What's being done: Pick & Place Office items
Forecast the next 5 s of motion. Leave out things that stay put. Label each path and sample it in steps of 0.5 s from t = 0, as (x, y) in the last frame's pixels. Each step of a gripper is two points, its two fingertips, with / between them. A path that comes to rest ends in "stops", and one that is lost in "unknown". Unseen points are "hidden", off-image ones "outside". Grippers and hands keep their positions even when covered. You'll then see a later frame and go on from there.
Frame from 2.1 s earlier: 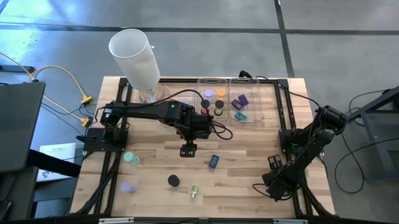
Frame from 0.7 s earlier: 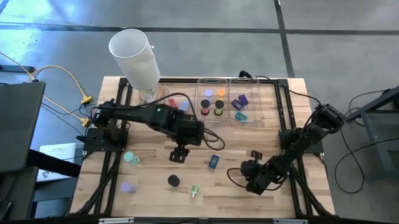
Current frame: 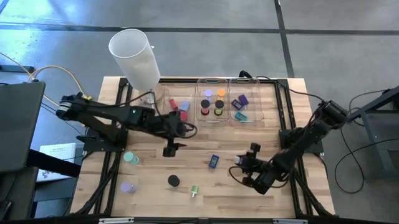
small pink bottle with white cap: (238, 161) (227, 160) (218, 160) (216, 161) (216, 162) (215, 151) (213, 146) (212, 142) stops
robot's left gripper: (188, 131)/(187, 145) (204, 148)/(198, 161) (208, 145)/(202, 157) (210, 147)/(204, 159) (211, 146)/(204, 161) (212, 139)/(208, 156) (206, 136)/(208, 153) (205, 140)/(208, 152) stops
robot's right gripper: (235, 161)/(236, 156) (224, 157)/(225, 152) (214, 164)/(214, 158) (214, 164)/(213, 158) (214, 164)/(213, 158) (212, 154)/(212, 148) (210, 149)/(211, 143) (208, 146)/(209, 141) (207, 144)/(207, 139) (207, 145)/(207, 140) (204, 147)/(204, 142)

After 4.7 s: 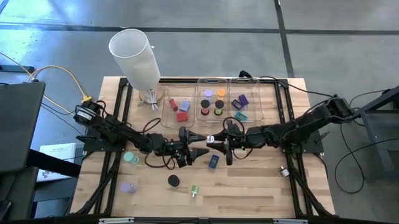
small pink bottle with white cap: (210, 139) (208, 141) (207, 143) (207, 143) (207, 144) (207, 144) (207, 144) (208, 144) (207, 144) (206, 145) (201, 129)
robot's left gripper: (207, 140)/(209, 151) (207, 140)/(209, 152) (207, 140)/(209, 152) (207, 139)/(210, 151) (208, 140)/(210, 153) (210, 141)/(211, 154) (211, 141)/(212, 152) (211, 141)/(212, 151) (211, 141)/(212, 150) (210, 139)/(211, 149) (201, 121)/(206, 130)
robot's right gripper: (206, 144)/(207, 139) (203, 146)/(204, 142) (204, 147)/(204, 142) (204, 148)/(204, 143) (204, 148)/(204, 143) (204, 148)/(204, 143) (204, 148)/(204, 143) (204, 149)/(204, 144) (204, 149)/(204, 144) (205, 151)/(205, 142) (218, 146)/(218, 139)

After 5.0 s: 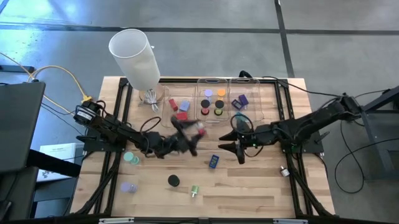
small pink bottle with white cap: (201, 129) (185, 111) (177, 98) (179, 103) (180, 109) (181, 113) (179, 114) hidden (176, 115) stops
robot's left gripper: (201, 121)/(206, 130) (182, 103)/(191, 110) (175, 88)/(182, 93) (182, 97)/(187, 105) (183, 105)/(186, 113) (183, 107)/(186, 115) (181, 103)/(186, 113) (185, 108)/(187, 120) (182, 127)/(179, 141) (182, 138)/(179, 154) (179, 149)/(173, 165)

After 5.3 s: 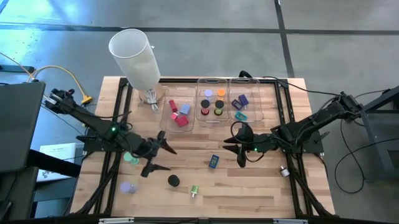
robot's left gripper: (177, 154)/(171, 169) (180, 162)/(174, 177) (177, 169)/(173, 185) (177, 172)/(173, 187) (176, 174)/(172, 189) (176, 170)/(172, 185) (179, 175)/(176, 191) (174, 174)/(171, 190) (176, 174)/(171, 189) (174, 172)/(170, 186) (176, 172)/(172, 186)
robot's right gripper: (222, 146)/(223, 142) (222, 146)/(223, 142) (222, 146)/(223, 142) (222, 146)/(223, 142) (222, 146)/(223, 142) (222, 146)/(223, 142) (222, 147)/(223, 143) (223, 152)/(224, 148) (219, 156)/(220, 152) stops

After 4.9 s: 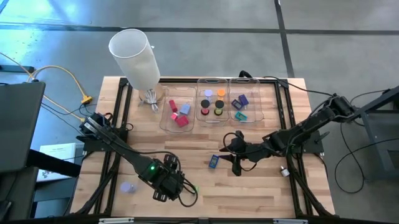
robot's left gripper: (175, 171)/(171, 186) (177, 172)/(173, 186) (177, 174)/(173, 186) (177, 176)/(174, 185) (180, 173)/(178, 182) (193, 152)/(192, 162) (209, 113)/(211, 122) (213, 107)/(215, 115) (211, 104)/(214, 111) (209, 109)/(211, 116) (210, 110)/(212, 118)
robot's right gripper: (218, 156)/(219, 151) (218, 156)/(219, 151) (218, 155)/(219, 151) (218, 155)/(219, 151) (218, 160)/(219, 156) (224, 172)/(224, 167) (227, 172)/(227, 167) stops

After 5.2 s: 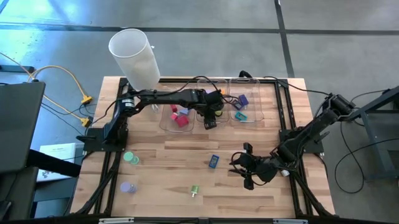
robot's left gripper: (211, 112)/(213, 119) (212, 112)/(214, 119) (212, 114)/(214, 121) (212, 113)/(214, 124) (213, 111)/(215, 122) (205, 115)/(207, 127) (180, 138)/(180, 151) (171, 150)/(169, 163) (169, 158)/(167, 172) (172, 166)/(168, 180) (175, 158)/(170, 171)
robot's right gripper: (229, 170)/(229, 165) (230, 170)/(230, 165) (230, 170)/(230, 165) (230, 170)/(230, 165) (230, 169)/(230, 164) (230, 170)/(231, 165) (232, 174)/(232, 169) (227, 174)/(227, 169) (225, 177)/(223, 167) (220, 169)/(215, 158) (220, 165)/(215, 156)

